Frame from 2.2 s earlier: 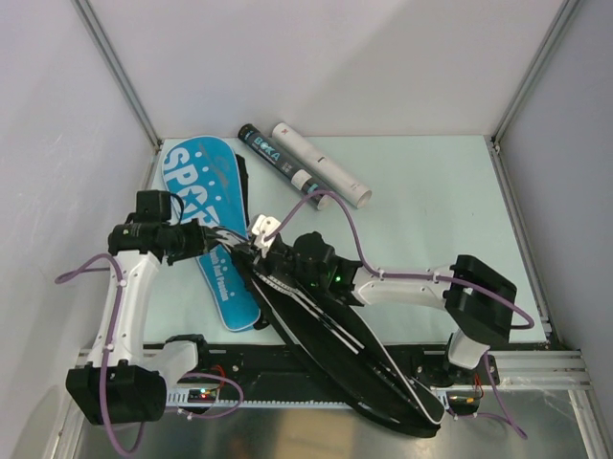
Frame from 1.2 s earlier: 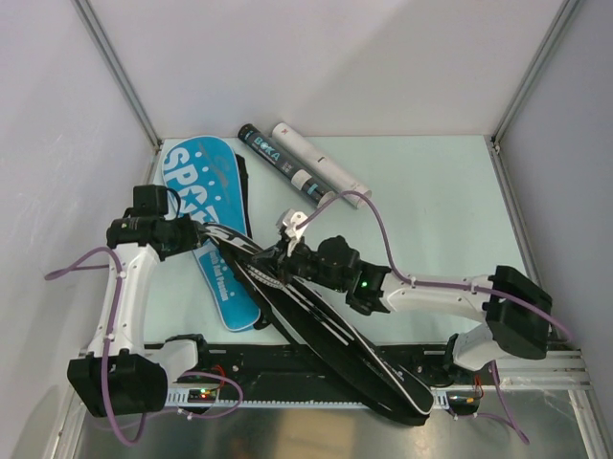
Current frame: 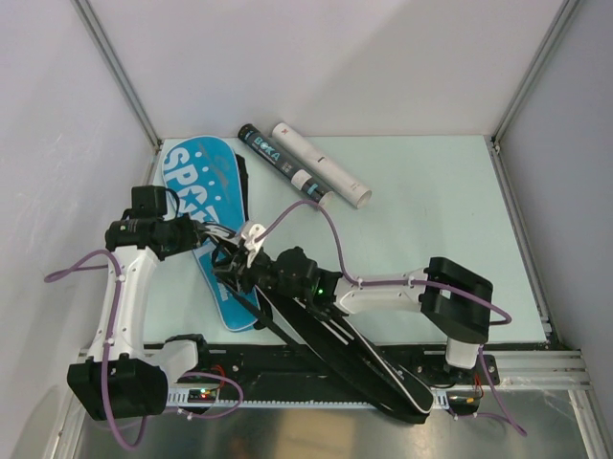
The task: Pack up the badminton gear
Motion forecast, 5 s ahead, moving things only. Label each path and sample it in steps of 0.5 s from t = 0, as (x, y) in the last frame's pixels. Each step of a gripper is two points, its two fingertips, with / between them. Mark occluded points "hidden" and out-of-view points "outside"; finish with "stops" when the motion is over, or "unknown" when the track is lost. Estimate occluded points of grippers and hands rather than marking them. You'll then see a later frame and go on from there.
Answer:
black racket bag: (327, 335) (327, 334) (326, 335) (325, 335) (324, 334) (322, 333) (321, 332) (320, 331) (319, 329) (316, 324) (314, 322)
robot's right gripper: (211, 271)/(215, 265) (212, 284)/(212, 284) (228, 286)/(234, 278) (245, 252)/(249, 249) (237, 259)/(241, 256) (225, 257)/(232, 252) (223, 247)/(229, 243) (228, 246)/(236, 239) (240, 289)/(248, 277) (258, 316)/(269, 302) (288, 303)/(288, 303)

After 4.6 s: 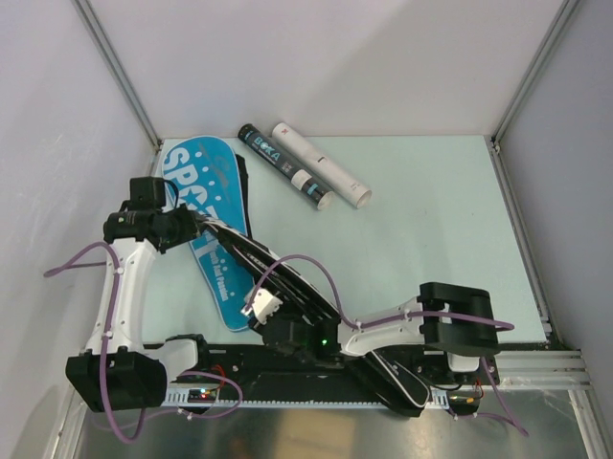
black racket bag: (315, 323) (314, 322) (314, 323) (314, 323) (314, 323) (316, 321) (325, 310) (331, 292) (335, 270) stops
robot's right gripper: (264, 314)/(277, 299) (288, 298)/(288, 298) (305, 246)/(306, 246) (257, 319)/(266, 305) (258, 327)/(275, 307) (283, 316)/(288, 311) (293, 274)/(293, 274) (316, 230)/(316, 230) (307, 226)/(320, 222) (297, 229)/(318, 225) (305, 236)/(325, 231)

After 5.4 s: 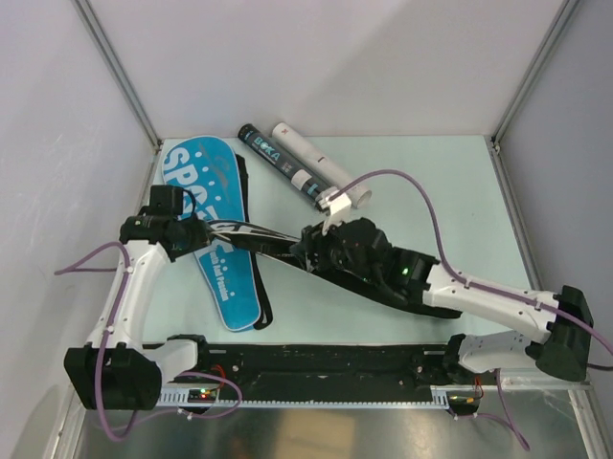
black racket bag: (340, 271) (340, 267) (341, 266) (340, 265) (341, 264) (341, 264) (343, 267) (344, 265) (341, 256) (335, 251) (329, 248)
robot's right gripper: (291, 248)/(308, 238) (236, 295)/(249, 278) (234, 264)/(250, 251) (230, 254)/(250, 243) (240, 241)/(247, 239) (243, 245)/(243, 245) (253, 253)/(253, 253) (277, 253)/(277, 253) (325, 251)/(325, 251) (396, 251)/(396, 251) (444, 254)/(444, 254)

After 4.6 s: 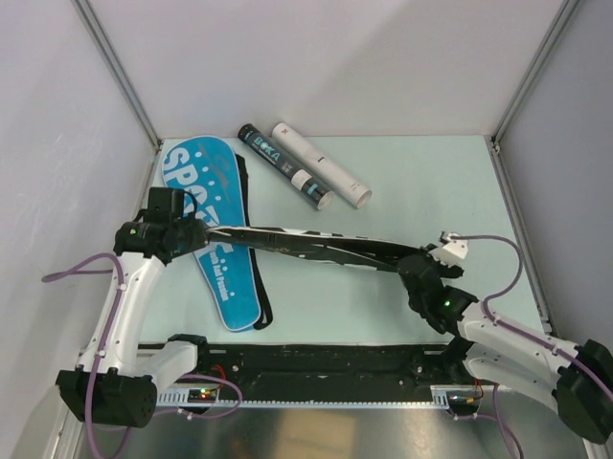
black racket bag: (333, 250) (328, 247) (323, 246) (323, 246) (323, 245) (323, 244) (323, 243) (323, 242) (323, 243) (324, 247) (325, 250)
robot's right gripper: (419, 253)/(419, 253) (445, 255)/(445, 255) (372, 249)/(385, 248) (346, 258)/(358, 249) (357, 247)/(366, 242) (341, 263)/(355, 255) (328, 260)/(343, 244) (331, 247)/(343, 235) (330, 242)/(330, 242) (333, 248)/(333, 248) (331, 241)/(331, 241)

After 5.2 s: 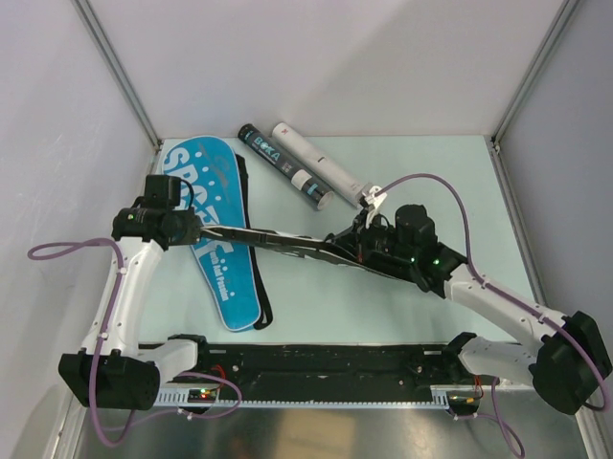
robot's right gripper: (333, 238)/(333, 238) (344, 208)/(344, 208) (350, 203)/(350, 203) (355, 197)/(355, 197) (361, 194)/(361, 194) (365, 201)/(368, 198) (341, 224)/(352, 221) (306, 279)/(320, 277) (299, 262)/(315, 264) (306, 254)/(311, 254) (317, 256)/(317, 256)

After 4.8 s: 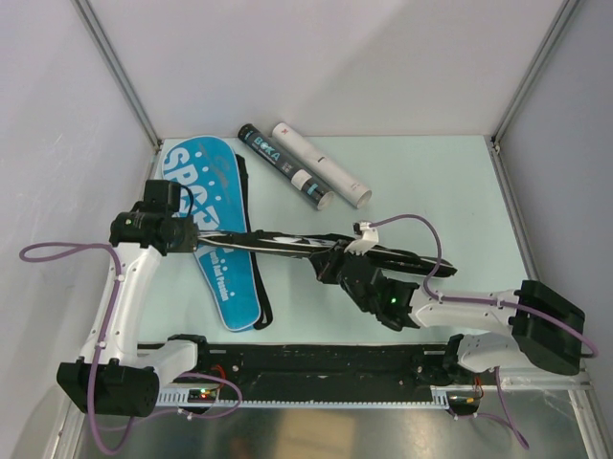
black racket bag: (328, 249) (326, 247) (325, 246) (323, 245) (321, 245) (320, 245) (318, 239) (368, 216) (447, 186) (433, 187) (427, 193)
robot's left gripper: (196, 237)/(196, 237) (200, 238)/(200, 238) (200, 234)/(200, 234) (190, 234)/(190, 234) (190, 235)/(190, 235) (188, 234)/(188, 234) (186, 228)/(186, 228) (189, 207)/(208, 179) (214, 229)/(239, 219) (217, 243)/(243, 236) (215, 242)/(241, 235)
robot's right gripper: (312, 254)/(312, 254) (349, 259)/(349, 259) (434, 252)/(434, 252) (474, 269)/(474, 269) (422, 226)/(437, 228) (339, 272)/(355, 249) (327, 242)/(328, 241) (380, 231)/(380, 231) (450, 198)/(450, 198) (444, 193)/(444, 193) (433, 212)/(451, 195)

